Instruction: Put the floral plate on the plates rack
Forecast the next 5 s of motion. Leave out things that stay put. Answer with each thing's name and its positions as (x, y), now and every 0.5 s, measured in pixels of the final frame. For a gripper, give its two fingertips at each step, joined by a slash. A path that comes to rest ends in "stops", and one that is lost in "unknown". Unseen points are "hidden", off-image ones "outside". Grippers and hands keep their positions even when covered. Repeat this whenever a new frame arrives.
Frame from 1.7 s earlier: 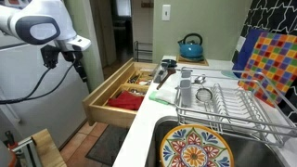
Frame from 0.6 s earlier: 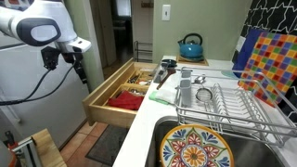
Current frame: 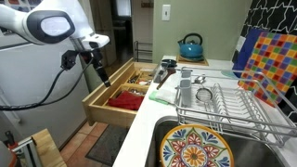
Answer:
gripper: (109, 86)/(104, 79) (134, 99)/(131, 93) (137, 102)/(135, 95) (143, 114)/(142, 103) (157, 127)/(154, 113) (170, 134)/(165, 120) (172, 135)/(167, 120) (172, 139)/(167, 123) (172, 137)/(167, 122) (175, 140)/(169, 125) (179, 140)/(173, 126)

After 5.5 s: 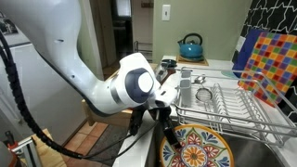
floral plate: (196, 156) (196, 157) (195, 157) (194, 157) (195, 157) (197, 159) (204, 164) (214, 165) (218, 165) (225, 160) (239, 132)
gripper: (179, 145)/(173, 130) (178, 146)/(173, 134) (177, 146)/(174, 137) (177, 144)/(175, 139) (177, 141)/(176, 140) (177, 141)/(177, 140) (183, 149)/(182, 147) (187, 147)/(186, 146) (188, 144)/(187, 143) (191, 137)/(191, 136) (202, 109)/(201, 109)

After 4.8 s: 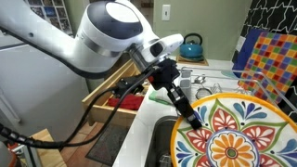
floral plate: (237, 153) (243, 102) (234, 90) (224, 81) (216, 71) (227, 60) (227, 52) (226, 51) (226, 56) (224, 62) (224, 65)
gripper: (199, 125)/(198, 124) (203, 81)/(202, 81) (193, 56)/(193, 56) (187, 57)/(187, 56) (193, 63)/(192, 62) (203, 53)/(203, 52) (205, 46)/(205, 45) (207, 44)/(207, 43) (210, 48)/(210, 47) (214, 51)/(213, 50) (216, 54)/(215, 53)

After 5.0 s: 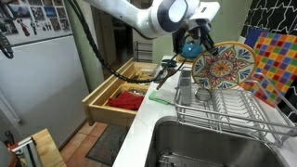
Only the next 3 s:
floral plate: (224, 65) (231, 72) (231, 73) (231, 75) (233, 76) stops
gripper: (216, 54)/(215, 53) (219, 56)/(215, 49) (219, 55)/(213, 45) (220, 53)/(213, 43) (222, 51)/(214, 42) (223, 48)/(216, 39) (224, 38)/(216, 30)

